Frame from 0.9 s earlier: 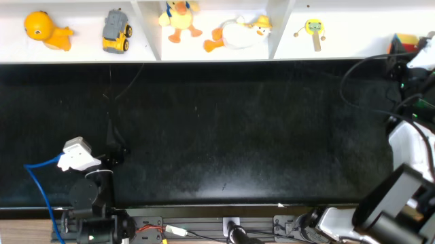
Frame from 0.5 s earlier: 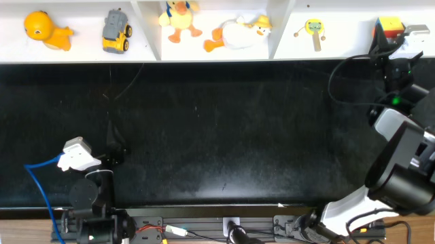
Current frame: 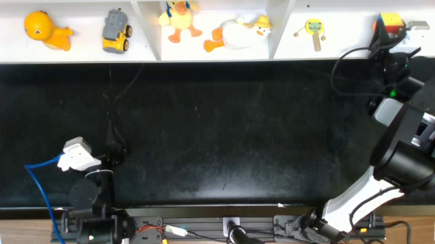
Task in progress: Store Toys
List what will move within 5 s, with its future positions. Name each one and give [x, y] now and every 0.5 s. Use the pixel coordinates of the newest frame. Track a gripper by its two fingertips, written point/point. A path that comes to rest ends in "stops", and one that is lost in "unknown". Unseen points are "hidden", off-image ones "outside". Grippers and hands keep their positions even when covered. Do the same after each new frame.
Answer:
multicolored puzzle cube: [388, 26] [372, 22] [367, 23] stops
right gripper: [379, 15]/[402, 18] [364, 12]/[386, 15] [354, 17]/[385, 18] [352, 50]/[386, 50] [329, 67]/[365, 65] [302, 76]/[345, 71] [302, 104]/[360, 99] [303, 133]/[364, 128] [289, 129]/[331, 118] [281, 126]/[315, 116] [280, 129]/[314, 121]

